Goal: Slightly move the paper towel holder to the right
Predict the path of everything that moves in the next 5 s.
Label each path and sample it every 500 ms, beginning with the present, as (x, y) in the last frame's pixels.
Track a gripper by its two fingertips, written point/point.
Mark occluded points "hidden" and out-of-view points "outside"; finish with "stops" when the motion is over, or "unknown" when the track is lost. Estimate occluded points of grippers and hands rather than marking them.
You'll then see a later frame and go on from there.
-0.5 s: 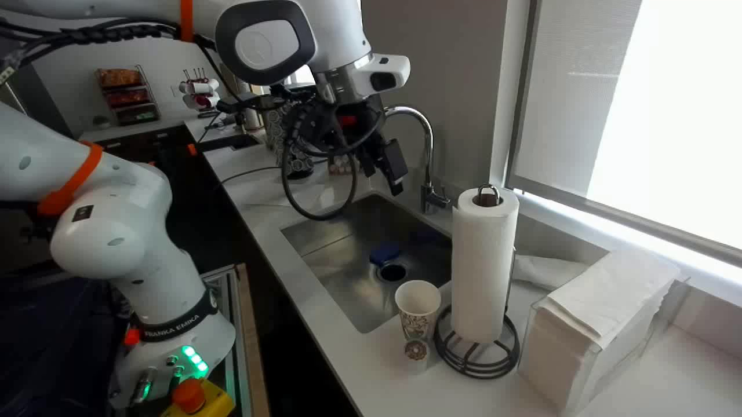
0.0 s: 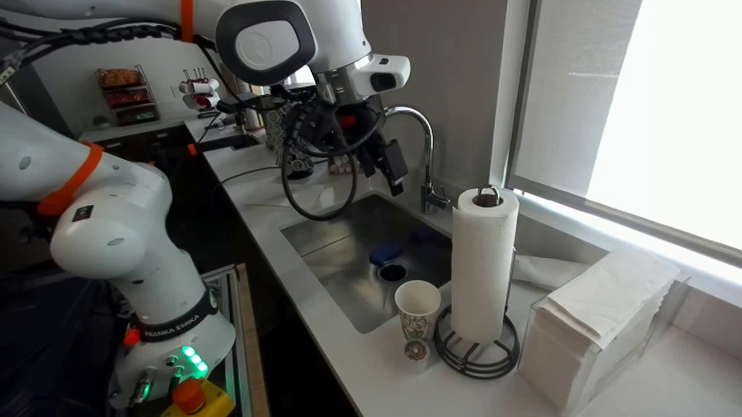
gripper: (398, 193)/(372, 177) (409, 164)/(393, 147) (446, 140)/(444, 120) (461, 155)/(463, 130) (477, 181)/(495, 150) (487, 197)/(511, 168) (484, 199)/(506, 175) (485, 198)/(502, 180) (486, 202)/(499, 190) (491, 198)/(493, 196) (494, 198)/(496, 196)

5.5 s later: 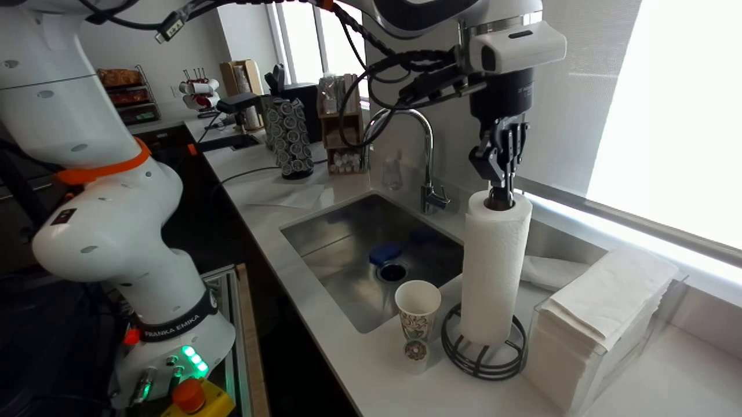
paper towel holder with white roll: (492, 284) (497, 285) (503, 288) (520, 297) (541, 308) (570, 314) (575, 316) (563, 317) stops
clear box of white napkins: (601, 329) (603, 329) (605, 329) (616, 332) (630, 336) (658, 337) (666, 336) stops
gripper: (503, 201)/(505, 199) (509, 202)/(511, 200) (518, 203)/(520, 201) (539, 210)/(541, 208) (572, 214)/(573, 211) (604, 218)/(604, 215) (604, 217)/(605, 214) (591, 223)/(592, 221) (589, 225)/(591, 219) (581, 203)/(590, 180) (456, 171)/(469, 156)

